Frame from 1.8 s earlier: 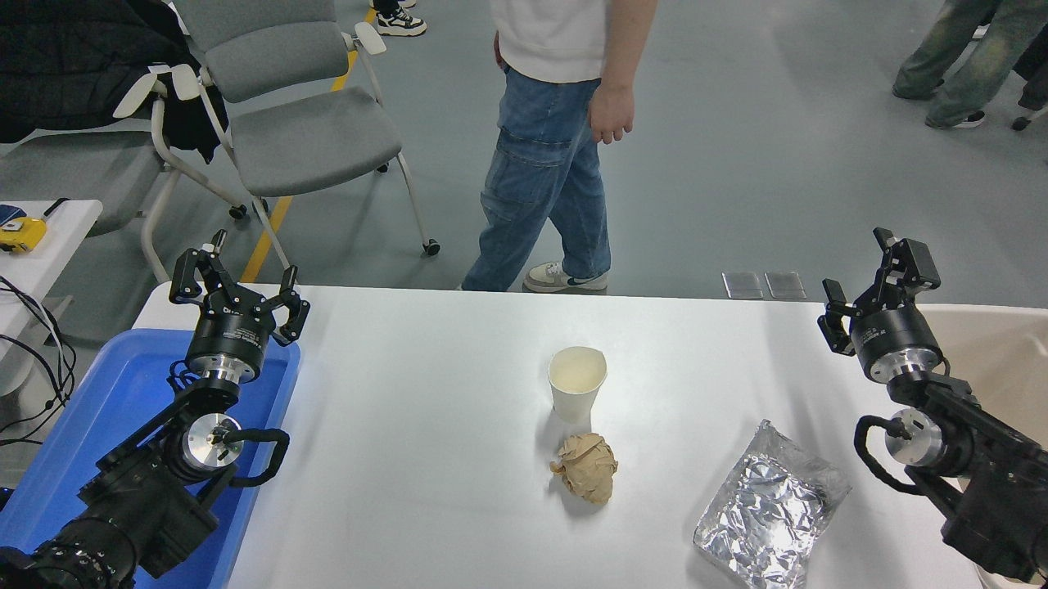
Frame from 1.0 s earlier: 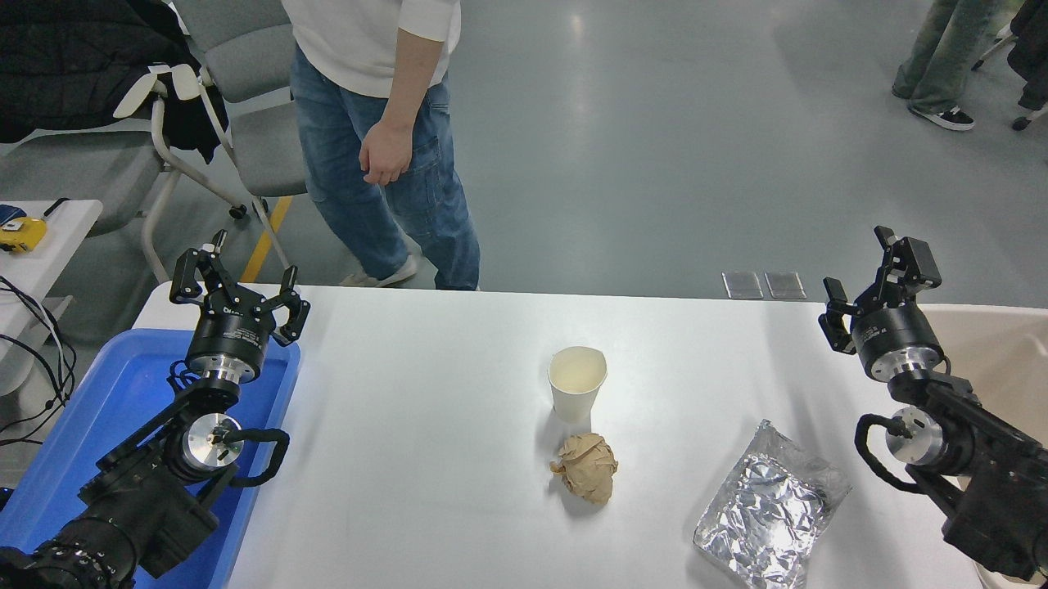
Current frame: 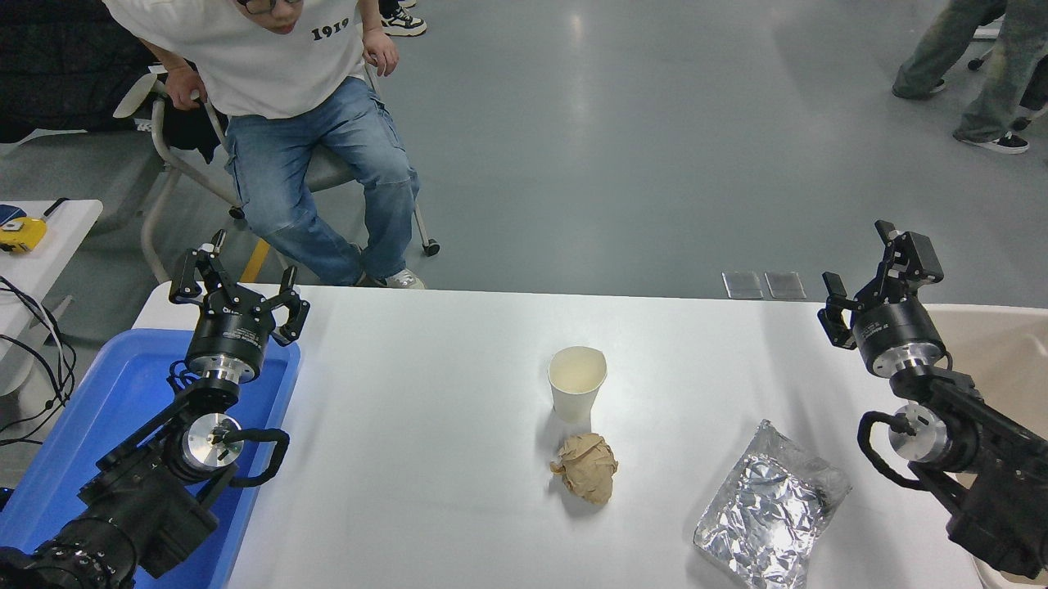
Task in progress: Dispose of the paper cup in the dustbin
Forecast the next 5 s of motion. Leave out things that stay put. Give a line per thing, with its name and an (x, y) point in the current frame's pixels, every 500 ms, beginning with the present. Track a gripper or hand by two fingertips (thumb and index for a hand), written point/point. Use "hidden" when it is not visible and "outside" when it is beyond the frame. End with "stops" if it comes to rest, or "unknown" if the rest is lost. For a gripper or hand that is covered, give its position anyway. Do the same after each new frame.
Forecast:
white paper cup: (576, 384) (576, 384) (576, 384) (576, 384) (576, 384) (576, 384) (576, 384) (575, 384) (573, 384) (561, 382) (557, 347)
left hand of person in white sweatshirt: (205, 98)/(192, 110) (219, 110)/(210, 129) (232, 117)/(225, 141) stops
right hand of person in white sweatshirt: (370, 61)/(380, 74) (374, 80)/(388, 93) (369, 96)/(390, 109) (359, 103)/(385, 116) stops
robot's right gripper: (885, 220)/(835, 266) (833, 215)/(791, 267) (736, 221)/(725, 276) (632, 279)/(660, 310) (583, 351)/(633, 352) (573, 353)/(626, 337) (572, 369)/(625, 352) (569, 365)/(612, 351) (586, 364)/(586, 364) (575, 369)/(575, 369) (568, 331)/(568, 331)

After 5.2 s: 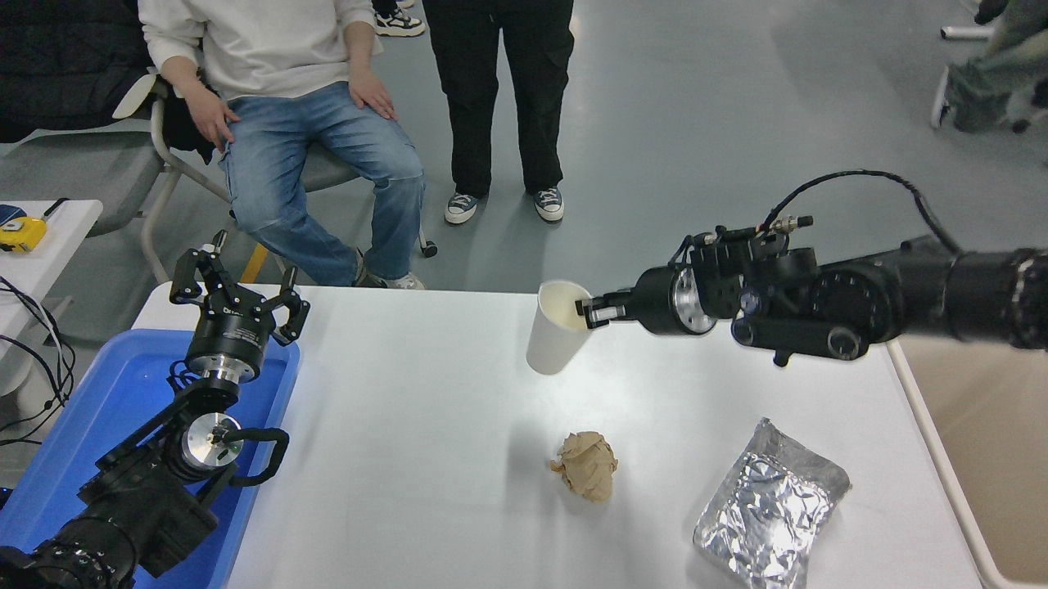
white paper cup: (558, 327) (591, 276) (669, 234) (861, 213) (1016, 271) (1042, 335) (1018, 382) (1004, 404) (1005, 414) (996, 425) hidden
left hand of person in white sweatshirt: (239, 118)/(231, 142) (239, 118)/(231, 142) (237, 118)/(229, 142) (237, 118)/(231, 142) (251, 115)/(248, 140) (260, 119)/(260, 144) stops
right hand of person in white sweatshirt: (359, 103)/(387, 116) (359, 103)/(385, 116) (346, 80)/(364, 90) (316, 82)/(326, 93) (331, 103)/(354, 113) stops
hand holding a small black device: outside outside outside outside outside (22, 153)/(49, 155) (31, 178)/(57, 180) (31, 183)/(57, 187) (33, 180)/(55, 189) (30, 171)/(39, 193) (21, 162)/(29, 180)
robot's right gripper: (574, 304)/(574, 304) (607, 254)/(607, 254) (680, 210)/(680, 210) (907, 203)/(907, 203) outside outside outside (1039, 427)/(1039, 427) (1043, 435)/(1043, 435) outside/(1039, 460) (1033, 360)/(1015, 420)

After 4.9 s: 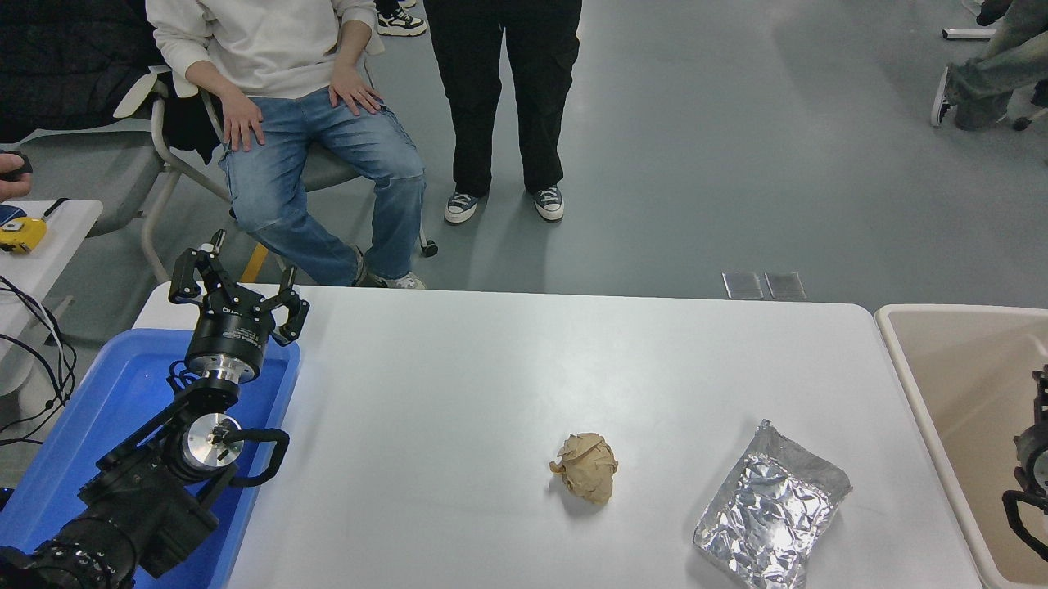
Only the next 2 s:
robot's right gripper: (1041, 367)/(1024, 427) (989, 301)/(961, 359) (961, 243)/(926, 302) (923, 197)/(880, 257) (892, 163)/(844, 220)

